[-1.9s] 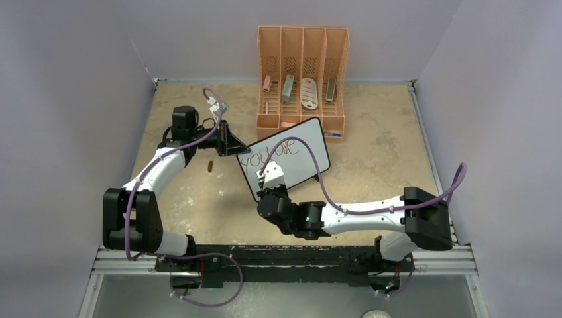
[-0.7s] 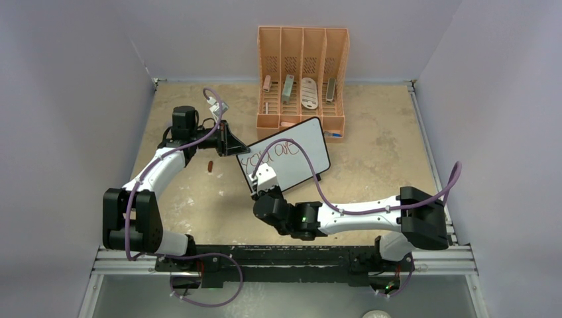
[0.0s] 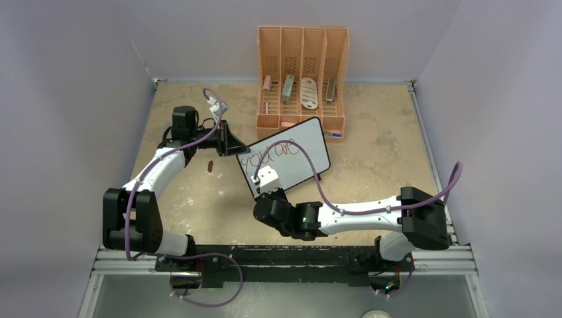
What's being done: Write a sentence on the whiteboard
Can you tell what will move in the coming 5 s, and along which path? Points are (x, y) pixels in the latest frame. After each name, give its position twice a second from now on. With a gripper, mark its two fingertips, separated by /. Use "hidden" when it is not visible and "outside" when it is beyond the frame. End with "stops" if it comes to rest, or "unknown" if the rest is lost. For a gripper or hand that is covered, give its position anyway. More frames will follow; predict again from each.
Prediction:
white marker pen: (261, 195) (262, 196) (261, 196) (260, 196) (262, 192) (268, 188) stops

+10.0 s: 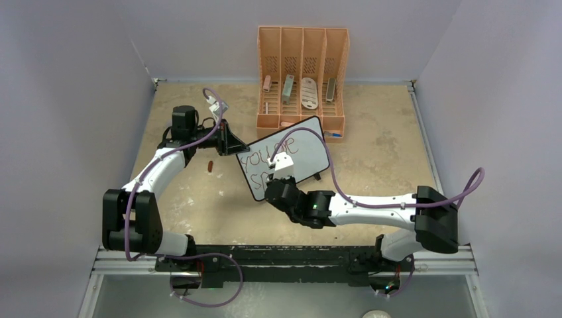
white marker pen: (271, 184) (269, 186) (270, 185) (276, 182) (281, 179) stops
robot's right gripper: (274, 184)/(275, 184) (270, 186)/(272, 185) (269, 184)/(271, 183) (278, 178)/(279, 177) (280, 178)/(281, 178) (279, 180)/(280, 179) (280, 179)/(281, 179) (282, 178)/(284, 178) (284, 176)/(285, 176) (282, 174)/(284, 174) (278, 175)/(280, 174)

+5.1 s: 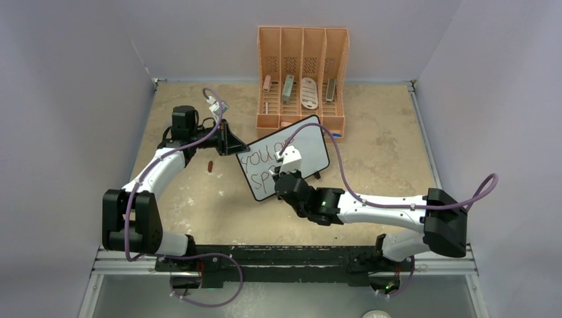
white marker pen: (278, 177) (277, 180) (279, 183) (283, 182) (285, 181) (283, 182) (281, 182) (281, 182) (280, 184) (283, 184) (289, 181)
robot's right gripper: (277, 177)/(278, 176) (277, 180)/(278, 179) (280, 183)/(282, 183) (285, 182)/(287, 182) (286, 180)/(288, 180) (281, 183)/(283, 182) (280, 183)/(282, 183) (280, 184)/(281, 184) (282, 186)/(283, 185) (286, 185)/(288, 184) (288, 180)/(290, 180)

